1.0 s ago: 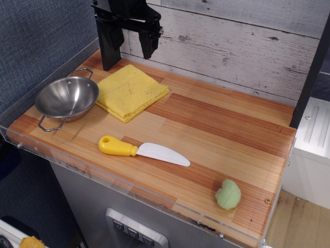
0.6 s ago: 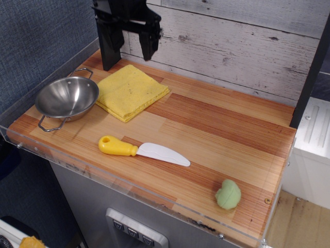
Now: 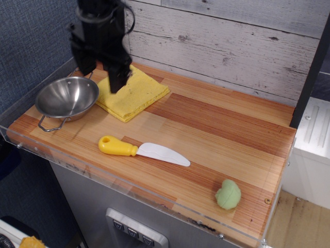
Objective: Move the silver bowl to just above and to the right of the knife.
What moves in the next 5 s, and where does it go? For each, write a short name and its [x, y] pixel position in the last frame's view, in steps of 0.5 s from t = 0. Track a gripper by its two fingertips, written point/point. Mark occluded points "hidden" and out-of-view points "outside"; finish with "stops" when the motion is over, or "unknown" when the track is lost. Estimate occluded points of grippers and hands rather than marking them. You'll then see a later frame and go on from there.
silver bowl with wire handles: [67, 99] [67, 99] [67, 99] [65, 98] [57, 97] [57, 85] [60, 64] [110, 47] [166, 67] [207, 100] [219, 116]
black robot gripper: [86, 74]/[114, 93] [71, 84]/[102, 105] [68, 100]/[96, 119] [66, 108]/[91, 125] [68, 109]/[78, 119] [70, 97]/[80, 106] [74, 75]/[84, 85] [124, 61]/[132, 73] [177, 85]/[184, 97] [212, 119]/[218, 132] [219, 135]/[223, 148]

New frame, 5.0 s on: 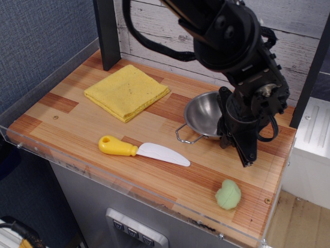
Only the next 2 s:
silver bowl with wire handles: [219, 116] [224, 123] stops
black robot gripper: [219, 135]/[223, 148] [217, 136]/[231, 161] [213, 126]/[234, 161] [203, 103]/[226, 138] [196, 90]/[222, 126]

